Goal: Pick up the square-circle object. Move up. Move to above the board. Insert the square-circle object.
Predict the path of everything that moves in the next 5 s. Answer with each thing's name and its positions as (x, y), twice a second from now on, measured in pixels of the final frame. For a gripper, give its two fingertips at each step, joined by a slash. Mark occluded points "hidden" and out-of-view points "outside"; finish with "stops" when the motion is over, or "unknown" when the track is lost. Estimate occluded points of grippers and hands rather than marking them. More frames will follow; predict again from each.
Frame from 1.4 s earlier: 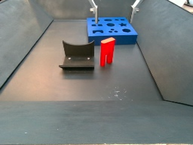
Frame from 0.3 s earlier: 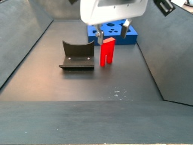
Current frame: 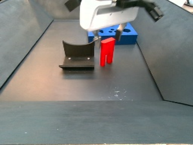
red two-pronged square-circle peg: (107, 51) (107, 51) (107, 51) (107, 51) (107, 52) (108, 46) (108, 32) (109, 17) (109, 2) hidden hidden
gripper: (99, 47)/(116, 41) (97, 51)/(114, 45) (103, 51)/(110, 48) (102, 51)/(109, 48) (103, 52)/(110, 49) (103, 47)/(110, 44) (103, 34)/(111, 32) (103, 14)/(113, 12) outside outside outside

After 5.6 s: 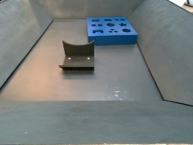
red two-pronged square-circle peg: hidden hidden hidden (116, 0) (120, 2) (120, 5) (120, 7) (120, 8) (121, 10) (122, 11) (121, 12)
gripper: outside outside outside outside outside (116, 2)/(123, 2) (117, 4)/(123, 4) (117, 6)/(123, 6) (117, 7)/(123, 7) (119, 9)/(125, 9) (118, 10)/(124, 10)

